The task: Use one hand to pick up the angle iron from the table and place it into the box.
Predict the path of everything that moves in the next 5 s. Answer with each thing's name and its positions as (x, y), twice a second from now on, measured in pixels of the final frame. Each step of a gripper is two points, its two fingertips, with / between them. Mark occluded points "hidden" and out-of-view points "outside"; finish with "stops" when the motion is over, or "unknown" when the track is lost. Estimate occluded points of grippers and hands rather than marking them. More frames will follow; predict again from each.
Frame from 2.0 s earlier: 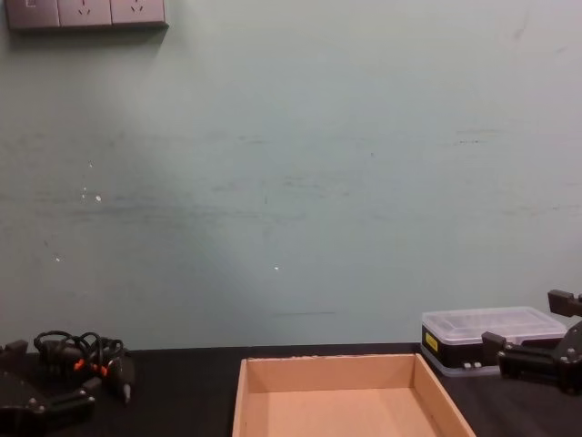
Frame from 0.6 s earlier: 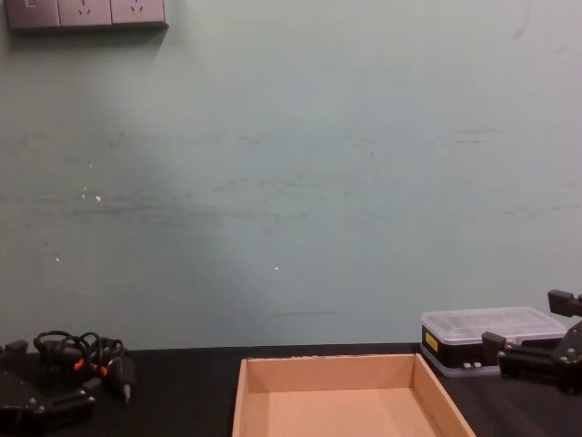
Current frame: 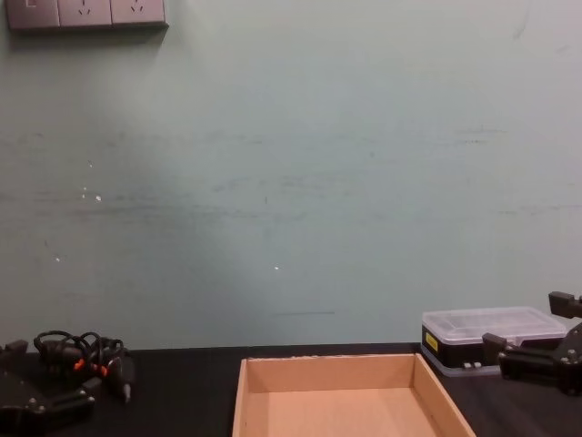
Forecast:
robot's right gripper: (490, 346)/(553, 304) (503, 332)/(566, 293) (525, 326)/outside outside outside outside outside outside outside outside (533, 420)/(540, 416)

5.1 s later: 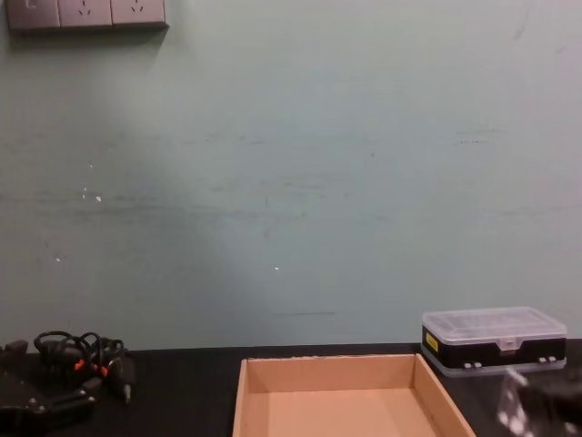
grey metal angle bracket: (525, 407) (469, 398) (413, 388) (386, 390) (402, 408) (400, 431) stops
robot's right gripper: (526, 397)/(533, 393) (431, 329)/(438, 326) (374, 355)/(381, 352) (381, 386)/(387, 382) (394, 399)/(400, 395) (391, 410)/(399, 404) (383, 389)/(417, 369) (415, 348)/(466, 309) (487, 379)/(503, 313) outside/(530, 410) outside

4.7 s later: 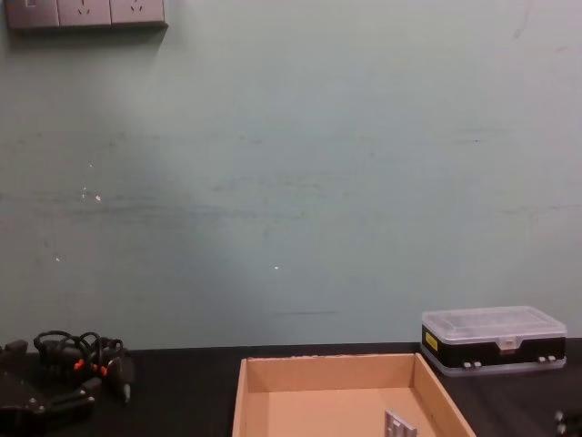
grey metal angle bracket: hidden hidden hidden hidden hidden hidden hidden hidden (407, 435) (371, 369) (327, 368)
robot's right gripper: outside outside outside outside outside outside outside outside outside (399, 356)/(403, 349) (344, 351)/(350, 345)

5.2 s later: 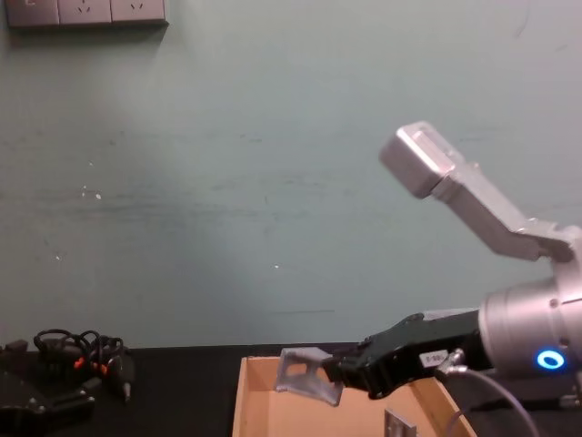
grey metal angle bracket: (309, 375) (311, 401) (313, 426) (318, 434) stops
robot's right gripper: (330, 370)/(337, 364) (329, 403)/(335, 396) (333, 419)/(339, 412) (319, 401)/(345, 373) (339, 374)/(389, 327) (375, 356)/(430, 308) (356, 427)/(414, 372) outside outside outside outside

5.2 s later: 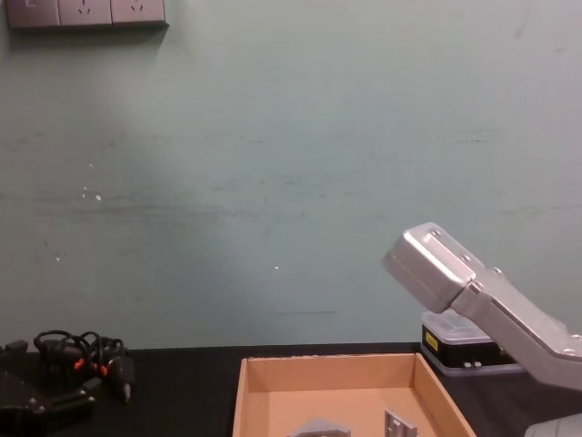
grey metal angle bracket: hidden hidden hidden (380, 354) (370, 363) (358, 375) (345, 386) (346, 397) (350, 408) (354, 417) (354, 417)
robot's right gripper: outside outside outside (373, 361)/(379, 356) (352, 318)/(358, 314) (323, 343)/(329, 339) (326, 378)/(331, 374) (328, 389)/(337, 383) (334, 370)/(367, 347) (346, 329)/(400, 287) (416, 302)/(475, 252)

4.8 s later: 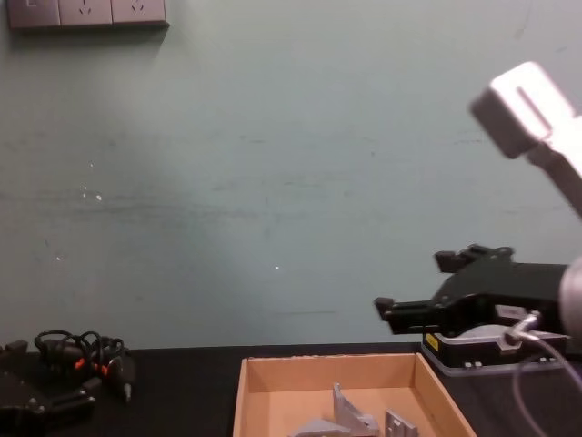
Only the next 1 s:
robot's right gripper: (383, 310)/(439, 263) (458, 308)/(520, 255) (458, 307)/(520, 253)

